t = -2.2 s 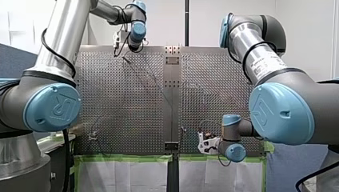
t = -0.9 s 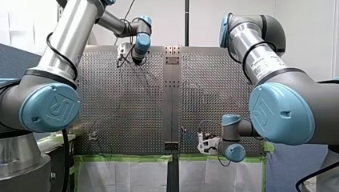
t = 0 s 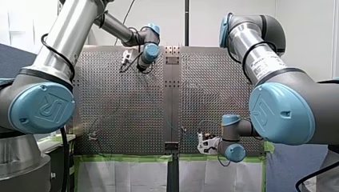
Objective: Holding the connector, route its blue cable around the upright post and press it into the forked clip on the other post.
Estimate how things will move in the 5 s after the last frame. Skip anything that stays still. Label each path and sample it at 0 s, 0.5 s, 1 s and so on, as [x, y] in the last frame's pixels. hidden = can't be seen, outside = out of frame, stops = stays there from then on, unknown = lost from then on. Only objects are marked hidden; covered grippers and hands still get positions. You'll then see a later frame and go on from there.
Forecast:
blue cable with connector: [163, 111] [162, 112] [161, 114] [160, 115] [160, 118] [159, 118] [159, 120] [158, 124] [158, 128] [157, 132] [159, 134]
robot's left gripper: [141, 68] [145, 77] [150, 89] [153, 104] [152, 119] [156, 115] [154, 120] [154, 132] [156, 135] [160, 141] [168, 142]

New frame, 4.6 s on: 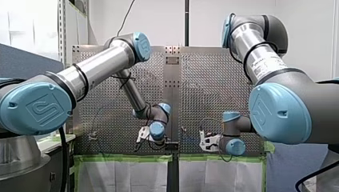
robot's left gripper: [161, 142] [170, 142] [170, 140] [169, 140] [169, 140] [171, 140] [174, 140] [174, 139] [173, 139] [175, 134] [174, 132]
robot's right gripper: [211, 138] [213, 138] [213, 137] [214, 138] [217, 141] [217, 143] [217, 142] [217, 139] [216, 138] [217, 135] [216, 134]

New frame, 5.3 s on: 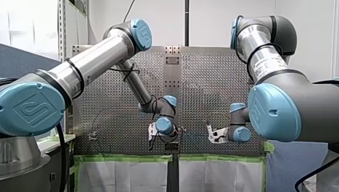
robot's left gripper: [174, 132] [173, 130] [174, 127] [175, 124] [174, 122] [172, 122] [172, 122] [171, 122] [171, 123] [171, 129] [174, 129]
robot's right gripper: [217, 133] [218, 132] [219, 130] [219, 127] [219, 124] [217, 122] stops

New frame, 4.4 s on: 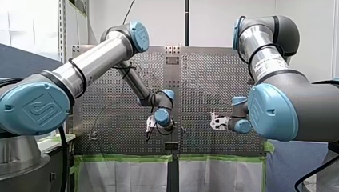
blue cable with connector: [164, 125] [164, 127] [164, 129] [164, 131] stops
robot's left gripper: [170, 127] [174, 131] [178, 129] [176, 135] stops
robot's right gripper: [218, 120] [218, 121] [217, 122] [218, 129] [217, 131] [218, 131] [217, 131] [217, 130] [216, 130] [212, 133] [210, 134]

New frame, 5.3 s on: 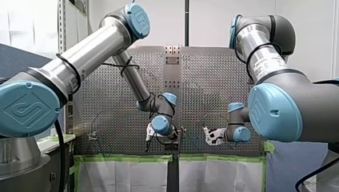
robot's right gripper: [210, 134] [209, 134] [209, 134] [209, 134] [209, 134] [210, 133] [211, 129] [209, 127] [209, 128] [209, 128] [210, 126]

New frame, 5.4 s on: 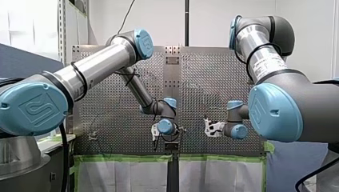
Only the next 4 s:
blue cable with connector: [164, 130] [164, 130] [165, 130] [165, 130] [165, 130] [166, 129] [166, 129] [167, 127] [168, 123]
robot's left gripper: [176, 130] [175, 131] [176, 132] [177, 130] [178, 133] [181, 132] [182, 132] [182, 129] [185, 119]

